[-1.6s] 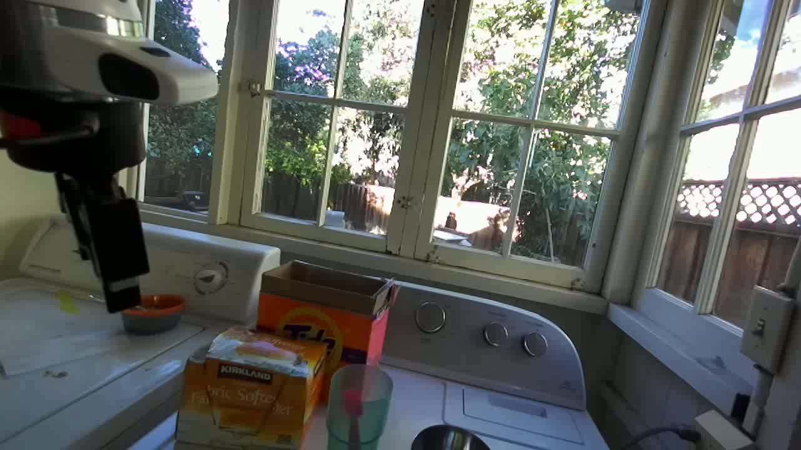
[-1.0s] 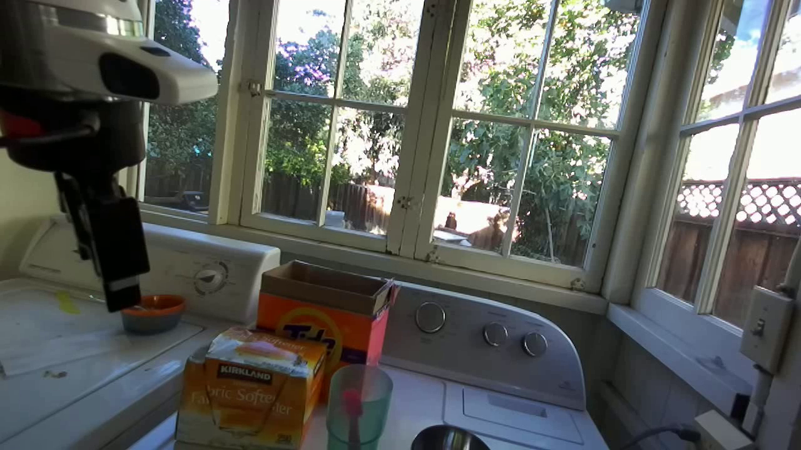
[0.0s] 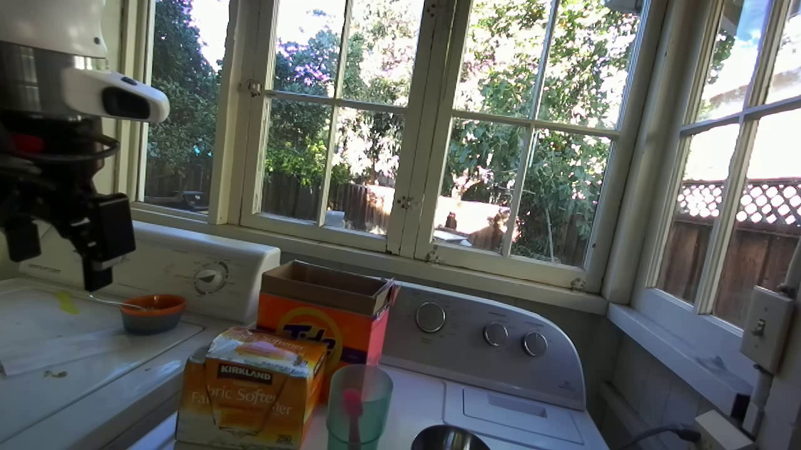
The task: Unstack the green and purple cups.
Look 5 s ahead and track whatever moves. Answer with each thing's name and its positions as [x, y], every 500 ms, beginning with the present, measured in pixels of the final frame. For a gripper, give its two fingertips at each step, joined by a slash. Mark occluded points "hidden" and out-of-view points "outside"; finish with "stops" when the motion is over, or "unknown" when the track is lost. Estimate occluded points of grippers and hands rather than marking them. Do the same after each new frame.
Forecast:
gripper: [98, 288]/[28, 262] [75, 292]/outside [67, 294]/outside [58, 289]/outside [35, 290]/outside [4, 306]/outside outside outside outside outside outside

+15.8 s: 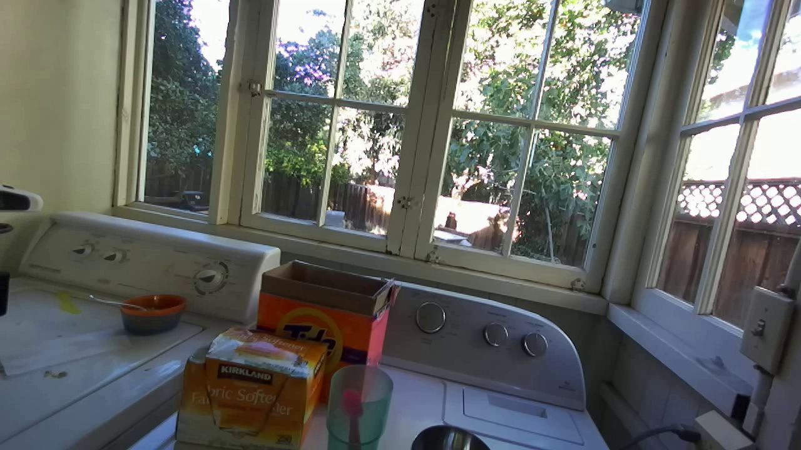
gripper: outside outside outside outside outside outside outside outside outside [13, 349]/outside outside

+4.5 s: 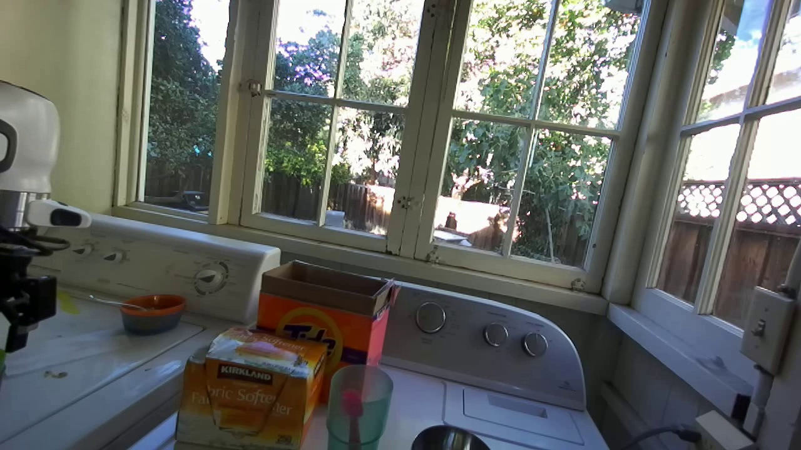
green plastic cup: [0, 366] [0, 366] [0, 366] [3, 361] [4, 353] [4, 340] [10, 326] [18, 315] [27, 303] [39, 309] [50, 323]
gripper: [13, 350]/outside outside outside outside outside outside outside outside outside [9, 294]/[5, 294] [24, 305]/[21, 306]

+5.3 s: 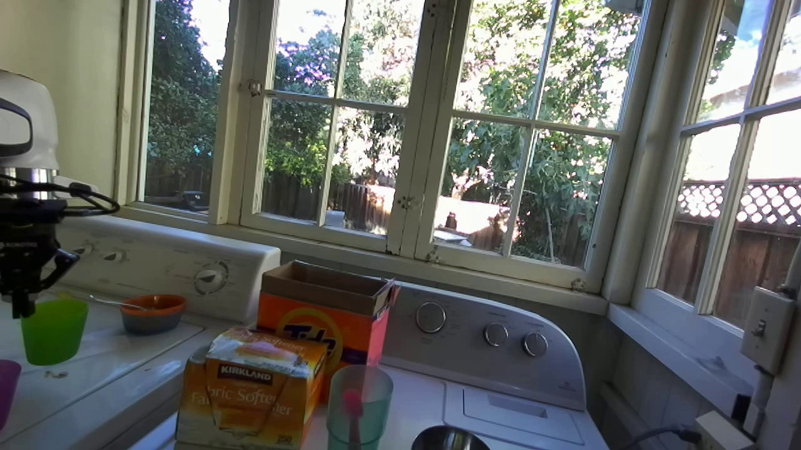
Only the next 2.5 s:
green plastic cup: [54, 331] [54, 353] [54, 358] stops
gripper: [28, 316]/[24, 316] [29, 338]/[25, 338] [33, 344]/[29, 344] [53, 334]/[16, 338] [75, 289]/[2, 295] [32, 294]/outside

